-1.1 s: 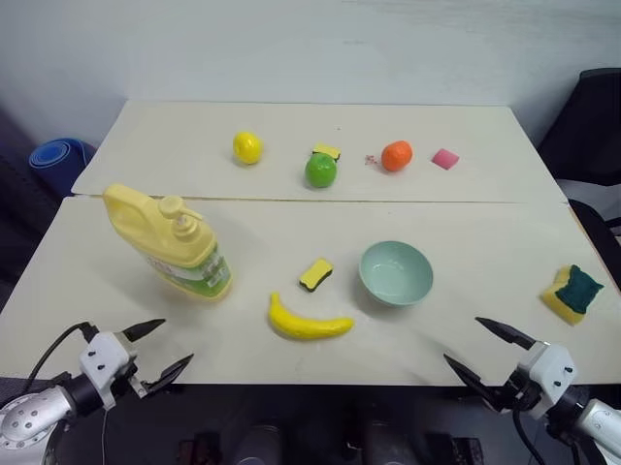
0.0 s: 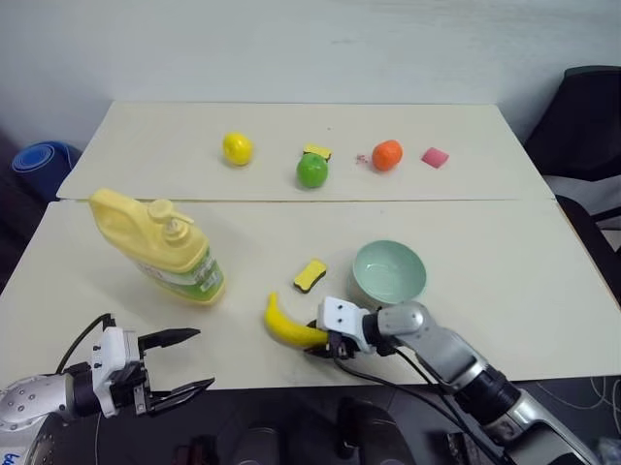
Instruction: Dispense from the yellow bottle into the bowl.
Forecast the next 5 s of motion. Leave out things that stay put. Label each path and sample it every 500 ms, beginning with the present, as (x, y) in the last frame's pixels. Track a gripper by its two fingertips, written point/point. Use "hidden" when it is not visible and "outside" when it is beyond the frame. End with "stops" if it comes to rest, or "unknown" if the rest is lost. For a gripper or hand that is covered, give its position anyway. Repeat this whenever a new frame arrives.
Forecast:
yellow banana: (301, 327) (405, 247) (486, 280) hidden hidden hidden (511, 291) (511, 291) (511, 291) hidden hidden
yellow and black sponge: (310, 275) (310, 275) (310, 275) (320, 264) (335, 245) (350, 227) (464, 238) (506, 272) (531, 292) hidden hidden
pale green bowl: (389, 272) (389, 272) (389, 272) (389, 272) (389, 272) (389, 272) (393, 272) (393, 272) (387, 269) (367, 271) (347, 274)
left gripper: (201, 331)/(214, 379) (226, 313)/(239, 363) (228, 302)/(242, 349) (221, 296)/(238, 341) (216, 292)/(235, 336) (211, 289)/(232, 331) (216, 288)/(239, 330) (213, 293)/(235, 334) (202, 288)/(223, 327) (171, 256)/(184, 279) (140, 224)/(145, 232)
right gripper: (303, 351)/(307, 325) (406, 272)/(417, 253) (468, 278)/(492, 250) (431, 263)/(451, 231) (387, 247)/(400, 223) (343, 231)/(350, 215) (404, 249)/(413, 228) (375, 293)/(386, 264) (362, 309)/(371, 285) (359, 307)/(365, 289) (356, 304)/(360, 293)

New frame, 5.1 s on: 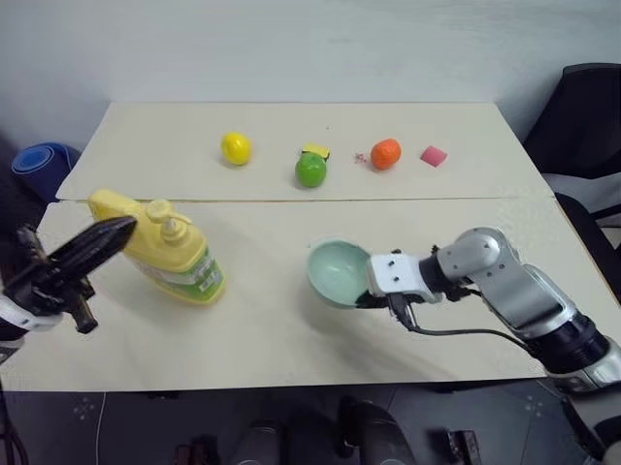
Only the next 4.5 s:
pale green bowl: (343, 274) (344, 281) (342, 276) (326, 262) (286, 239) (239, 225) (232, 231) (230, 231) (285, 236) (369, 249)
left gripper: (134, 218)/(137, 223) (173, 261)/(181, 280) (186, 283)/(199, 320) (168, 245)/(181, 280) (126, 149)/(132, 158) (172, 176)/(176, 181) (173, 181)/(177, 186) (173, 184)/(176, 189) (182, 214)/(185, 219) (207, 261)/(210, 266)
right gripper: (355, 303)/(359, 294) (348, 312)/(354, 301) (335, 309)/(343, 297) (319, 299)/(326, 285) (293, 280)/(299, 263) (252, 268)/(255, 250) (245, 274)/(248, 255) (242, 273)/(245, 254) (290, 275)/(294, 260) (364, 283)/(369, 271)

